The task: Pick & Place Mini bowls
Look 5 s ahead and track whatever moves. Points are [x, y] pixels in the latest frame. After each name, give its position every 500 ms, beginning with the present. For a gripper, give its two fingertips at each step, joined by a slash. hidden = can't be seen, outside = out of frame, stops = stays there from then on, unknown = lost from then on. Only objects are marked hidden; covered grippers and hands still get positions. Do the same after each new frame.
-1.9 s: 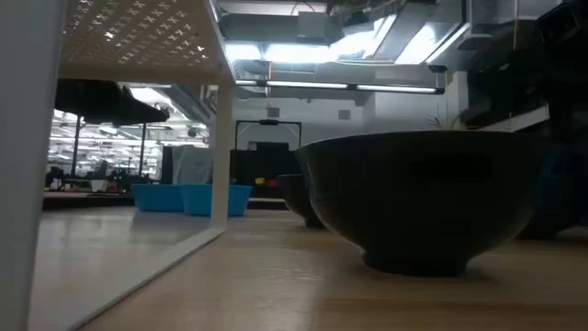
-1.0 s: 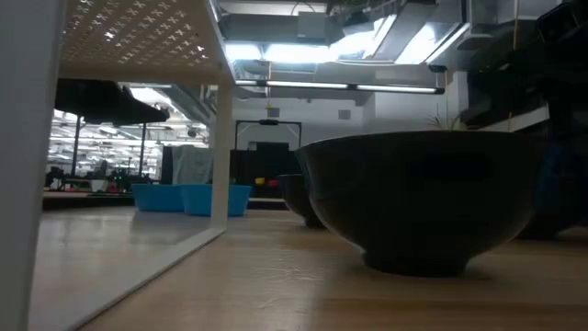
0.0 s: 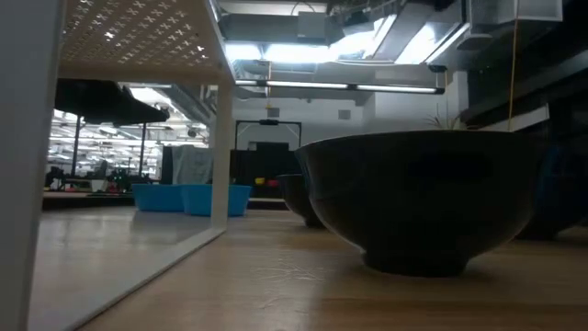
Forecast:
light blue mini bowl: hidden hidden hidden hidden hidden hidden hidden hidden hidden [398, 139] [353, 57]
right gripper: outside outside [378, 81]/[380, 49] [391, 110]/[389, 88] [407, 147]/[400, 138] [411, 180]/[403, 172] [415, 200]/[406, 193] [416, 195]/[409, 191] [419, 167]/[413, 165] [406, 123]/[401, 120] [360, 31]/[355, 22]

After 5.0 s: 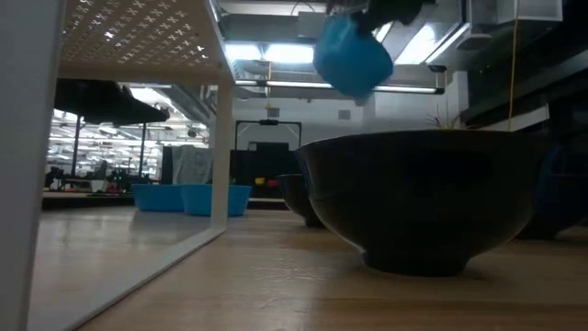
left gripper: [167, 118]/[166, 112] [167, 117]/[166, 112] [167, 117]/[166, 111] [169, 100]/[167, 94] outside outside outside outside outside outside outside

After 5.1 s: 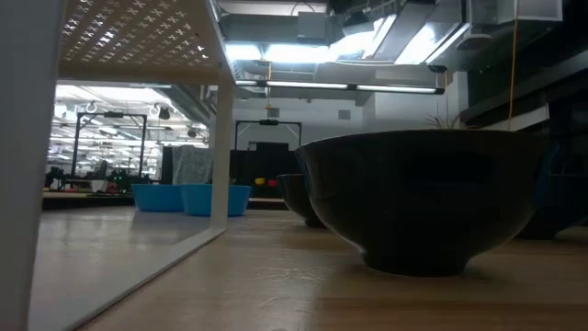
light blue mini bowl: hidden [252, 22] [211, 3] hidden hidden hidden hidden hidden hidden hidden hidden
right gripper: outside [320, 59]/[320, 32] [325, 61]/[323, 28] [331, 48]/[334, 14] [330, 61]/[335, 27] [326, 81]/[333, 47] [326, 81]/[332, 47] [323, 79]/[330, 45] [325, 79]/[334, 43] [328, 86]/[337, 53] [320, 100]/[321, 79]

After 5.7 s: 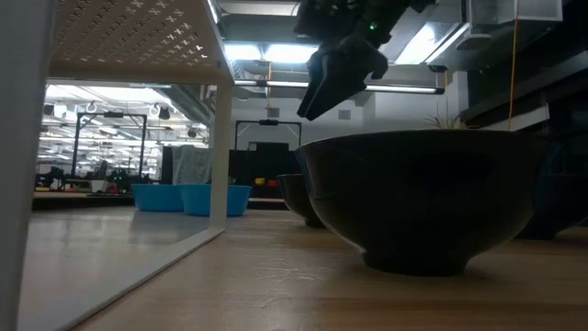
left gripper: outside outside [180, 82]/[177, 77] [171, 101]/[169, 96] [167, 109]/[165, 104] stops
right gripper: [310, 120]/[300, 115] [308, 124]/[299, 118] [311, 129]/[304, 123] [315, 132]/[308, 127] [314, 132]/[307, 126] [328, 136]/[321, 131] [364, 149]/[358, 144] [396, 169]/[390, 165] [413, 194]/[407, 190] [418, 199]/[413, 196] [414, 180]/[410, 178]

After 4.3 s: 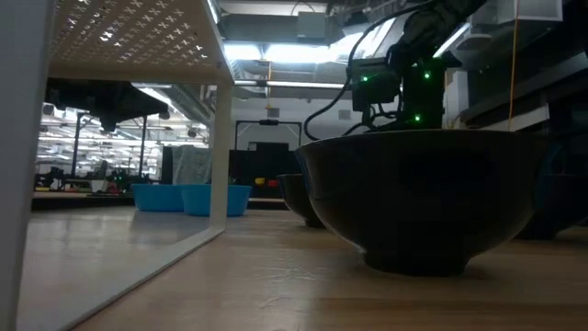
right gripper: [417, 201]/[412, 199] [419, 195]/[414, 193] [401, 139]/[396, 137] [329, 28]/[325, 23] outside outside outside outside outside outside outside

